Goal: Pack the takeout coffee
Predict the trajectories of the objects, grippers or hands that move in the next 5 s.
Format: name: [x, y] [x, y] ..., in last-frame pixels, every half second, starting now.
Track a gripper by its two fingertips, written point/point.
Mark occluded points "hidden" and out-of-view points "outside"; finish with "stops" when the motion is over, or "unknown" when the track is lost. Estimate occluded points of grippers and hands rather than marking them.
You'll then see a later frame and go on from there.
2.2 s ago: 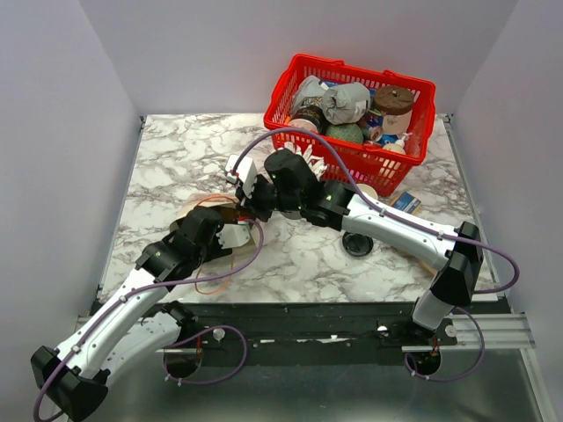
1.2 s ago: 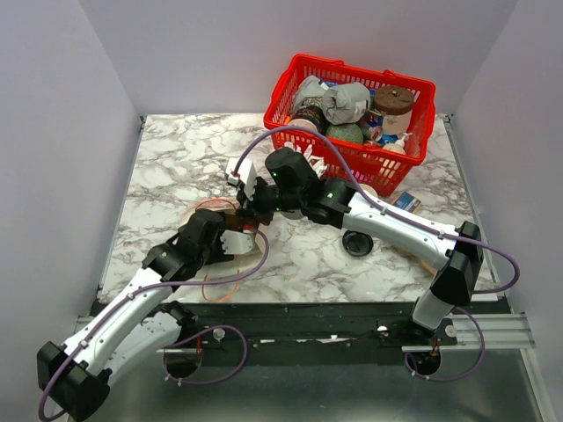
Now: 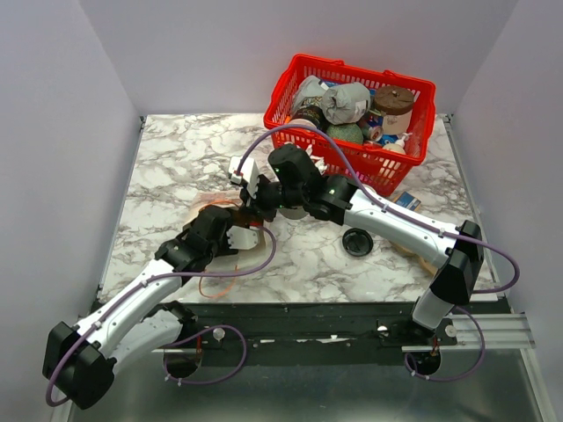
paper bag with orange handles: [223, 231] [223, 233] [221, 235] [220, 237] [219, 238] [220, 239] [221, 239] [222, 239] [224, 232] [225, 223] [223, 213]
robot's left gripper: [204, 213]/[208, 237] [200, 215]/[205, 242] [196, 221]/[202, 251] [193, 222]/[201, 253] [195, 225]/[205, 256] [199, 229]/[211, 259] [202, 231]/[212, 260] [202, 230]/[213, 261] [206, 222]/[219, 255] [198, 202]/[216, 235] [177, 165]/[206, 194]
robot's right gripper: [239, 212]/[239, 212] [238, 212]/[238, 212] [235, 213]/[235, 213] [233, 213]/[233, 213] [231, 212]/[231, 212] [231, 213]/[231, 213] [232, 214]/[232, 214] [232, 214]/[232, 214] [235, 213]/[235, 213] [236, 198]/[237, 193] [229, 183]/[234, 162]

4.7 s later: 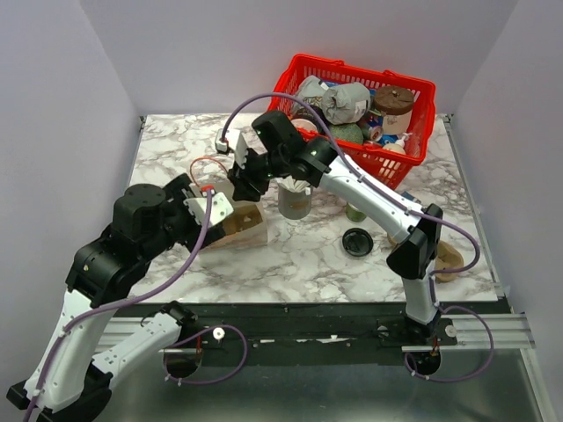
paper bag with orange handles: [224, 219] [222, 208] stops
white wrapped straw: [299, 178] [299, 178] [299, 178] [299, 178] [299, 178] [300, 176] [303, 167] [298, 148] [274, 138] [256, 156] [255, 164]
robot's left gripper: [192, 190]/[213, 222] [169, 147]/[202, 173] [155, 114]/[195, 137] [143, 118]/[185, 138] [139, 123]/[181, 141] [154, 137]/[193, 156] [161, 138]/[199, 154] [146, 141]/[186, 151] [143, 142]/[183, 150] [143, 143]/[183, 151] [142, 147]/[183, 155]
robot's right gripper: [233, 199]/[237, 184] [234, 172]/[240, 152] [294, 149]/[300, 138] [295, 163]/[300, 153] [294, 160]/[295, 160] [299, 151]/[299, 151] [309, 143]/[309, 143] [312, 115]/[312, 115] [294, 111]/[294, 111] [266, 131]/[266, 131] [264, 139]/[264, 139]

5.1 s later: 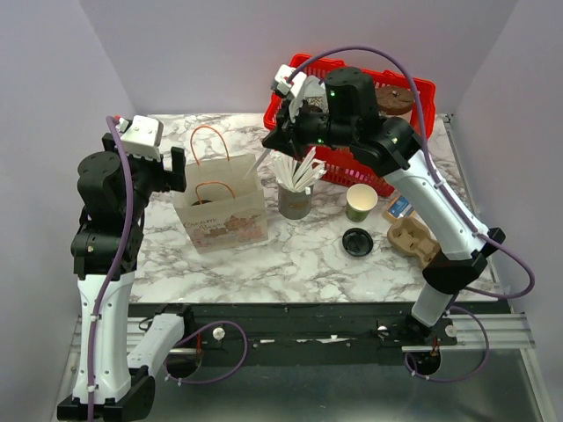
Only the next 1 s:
robot's right gripper: [263, 143]/[263, 142] [262, 148]/[270, 133] [333, 135]/[362, 115]

